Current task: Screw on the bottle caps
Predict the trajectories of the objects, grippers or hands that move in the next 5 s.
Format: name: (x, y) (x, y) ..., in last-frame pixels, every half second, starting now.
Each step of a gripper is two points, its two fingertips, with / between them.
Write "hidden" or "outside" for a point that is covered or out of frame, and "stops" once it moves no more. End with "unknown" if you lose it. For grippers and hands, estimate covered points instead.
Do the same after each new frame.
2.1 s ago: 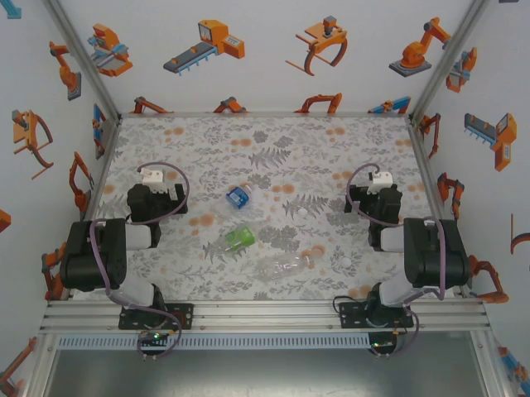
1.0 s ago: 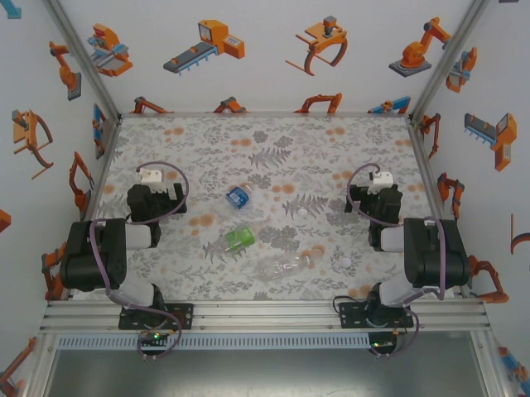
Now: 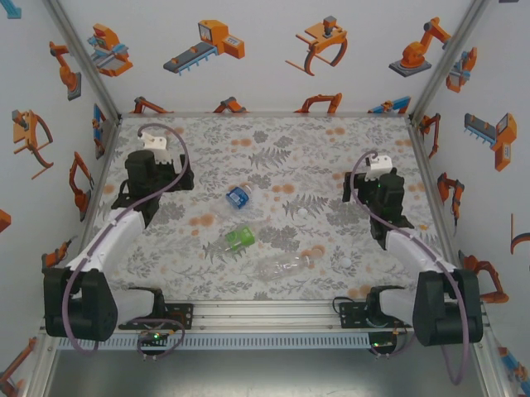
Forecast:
clear bottle with blue label: (235, 199) (235, 199) (235, 199) (235, 199) (235, 198) (237, 194) (241, 179) stops
robot's left gripper: (162, 162)/(191, 162) (204, 176)/(228, 185) (220, 184)/(241, 195) (227, 193)/(243, 202) (228, 197)/(241, 204) (231, 189)/(243, 197) (240, 171)/(248, 183) (240, 179)/(246, 195) (239, 173)/(247, 188) stops
robot's right gripper: (348, 173)/(374, 171) (349, 177)/(375, 175) (349, 179)/(375, 177) (349, 180)/(375, 178) (349, 180)/(375, 178) (349, 182)/(372, 183) (328, 182)/(346, 183) (323, 205)/(341, 207) (341, 235)/(355, 239) (345, 251)/(358, 256) (344, 249)/(356, 253)

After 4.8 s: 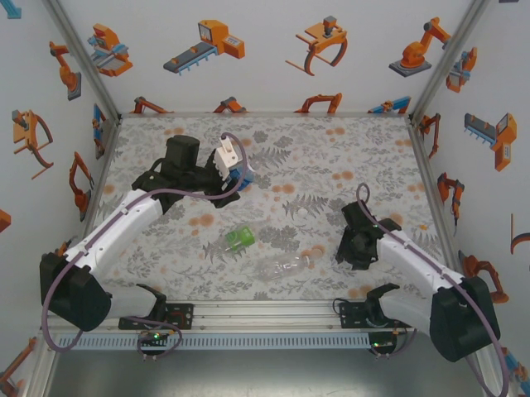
white and blue bottle cap: (345, 262) (346, 262) (339, 245) (323, 230) (318, 224) (319, 222) (318, 222) (317, 224) (316, 226) stops
robot's right gripper: (344, 249)/(356, 254) (345, 248)/(355, 252) (340, 232)/(350, 235) (318, 212)/(327, 214) (316, 212)/(327, 214) (315, 208)/(327, 210) (315, 209)/(326, 210) (314, 210)/(325, 212) (313, 211)/(324, 213) (313, 213)/(319, 214) (313, 213)/(319, 217)

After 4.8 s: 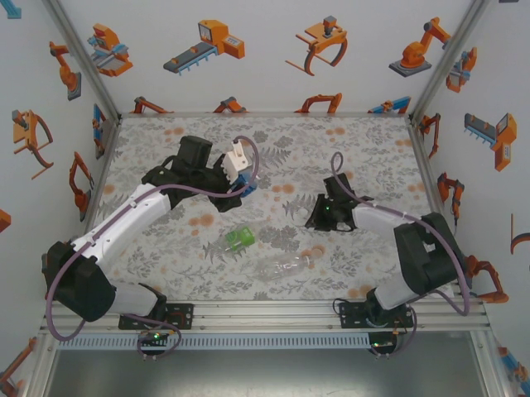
clear bottle with blue label: (245, 184) (246, 185) (246, 186) (246, 186) (246, 186) (246, 186) (246, 186) (250, 190) (255, 201) (254, 215) (254, 224)
white and blue bottle cap: (310, 228) (318, 231) (326, 233) (326, 233) (325, 233) (324, 234) (323, 234) (323, 233) hidden hidden (282, 218)
robot's left gripper: (241, 178)/(249, 194) (242, 179)/(250, 195) (243, 180)/(250, 195) (243, 180)/(250, 195) (243, 179)/(250, 195) (242, 179)/(250, 195) (242, 179)/(250, 195) (246, 183)/(252, 199) (255, 192)/(257, 211) (258, 209)/(257, 230) (258, 211)/(257, 232)
robot's right gripper: (311, 213)/(316, 216) (325, 220)/(333, 224) (329, 214)/(341, 219) (322, 219)/(335, 222) (319, 217)/(330, 219) (318, 219)/(329, 220) (319, 221)/(328, 222) (313, 206)/(322, 206) (295, 192)/(302, 186) (282, 208)/(284, 196) (277, 220)/(277, 207)

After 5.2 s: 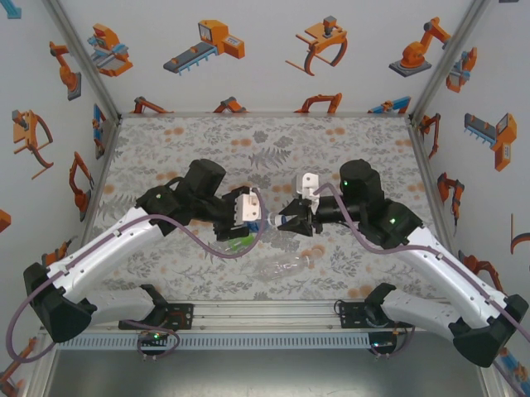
clear bottle with blue label: (254, 224) (254, 223) (256, 226) (255, 230) (255, 233) (253, 233) (257, 224) (263, 219) (263, 226) stops
white and blue bottle cap: (281, 220) (279, 219) (279, 222) hidden hidden (271, 229) (276, 216) (281, 213) (283, 220) stops
robot's left gripper: (258, 211)/(257, 232) (258, 213)/(257, 234) (258, 216)/(257, 237) (257, 222)/(255, 242) (260, 223)/(257, 244) (258, 220)/(257, 240) (264, 209)/(265, 228) (270, 206)/(271, 226) (270, 218)/(267, 238) (269, 223)/(266, 243) (269, 225)/(266, 244)
robot's right gripper: (274, 221)/(275, 208) (273, 221)/(274, 208) (273, 227)/(272, 214) (269, 238)/(266, 225) (269, 240)/(267, 226) (265, 218)/(271, 211) (282, 197)/(288, 202) (282, 190)/(295, 188) (284, 226)/(285, 204) (279, 233)/(277, 216) (276, 228)/(275, 216)

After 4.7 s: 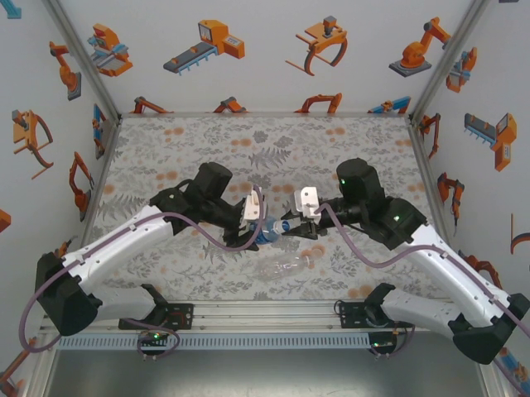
clear bottle with blue label: (263, 232) (264, 226) (265, 220) (267, 218) (265, 228) (265, 235) (264, 233) (265, 221) (267, 217) (265, 228) (264, 232)
white and blue bottle cap: (284, 226) (283, 219) (282, 213) (282, 210) (287, 221) (287, 229) (284, 226) (282, 213) (285, 207) (287, 222) (286, 226)
robot's left gripper: (269, 224)/(266, 243) (268, 221)/(266, 241) (268, 208)/(271, 227) (270, 207)/(272, 226) (271, 221)/(270, 240) (272, 228)/(269, 247) (271, 228)/(268, 247) (268, 209)/(270, 228) (272, 205)/(273, 225) (270, 220)/(268, 239) (269, 223)/(267, 243)
robot's right gripper: (278, 232)/(276, 217) (277, 218)/(280, 208) (290, 194)/(296, 198) (283, 188)/(297, 187) (281, 224)/(283, 202) (281, 236)/(279, 220) (278, 228)/(279, 217) (290, 195)/(296, 199) (289, 187)/(301, 185) (285, 227)/(286, 207) (282, 235)/(280, 218)

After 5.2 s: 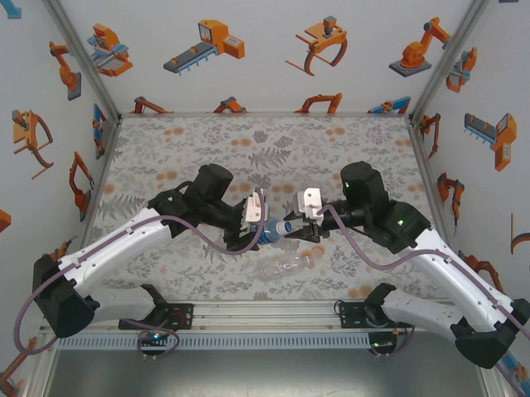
clear bottle with blue label: (264, 232) (261, 229) (265, 218) (266, 225) (266, 230) (265, 232) (266, 229) (268, 222) (275, 214) (292, 189) (307, 161)
white and blue bottle cap: (286, 227) (281, 223) (282, 208) (286, 217) (288, 224) (287, 226) (286, 224) (286, 215) (289, 206) (300, 180) hidden
robot's left gripper: (269, 224)/(267, 243) (267, 219)/(266, 239) (267, 207)/(270, 226) (271, 213)/(271, 233) (271, 223)/(269, 243) (271, 225)/(269, 245) (271, 225)/(268, 245) (268, 212)/(270, 231) (268, 197)/(274, 228) (224, 172)/(244, 196) (182, 165)/(209, 175)
robot's right gripper: (280, 233)/(279, 217) (278, 214)/(281, 206) (291, 192)/(296, 196) (288, 202)/(294, 192) (282, 230)/(282, 212) (282, 231)/(282, 214) (280, 226)/(281, 214) (291, 198)/(297, 201) (295, 192)/(301, 197) (301, 164)/(310, 166) (310, 129)/(319, 129)

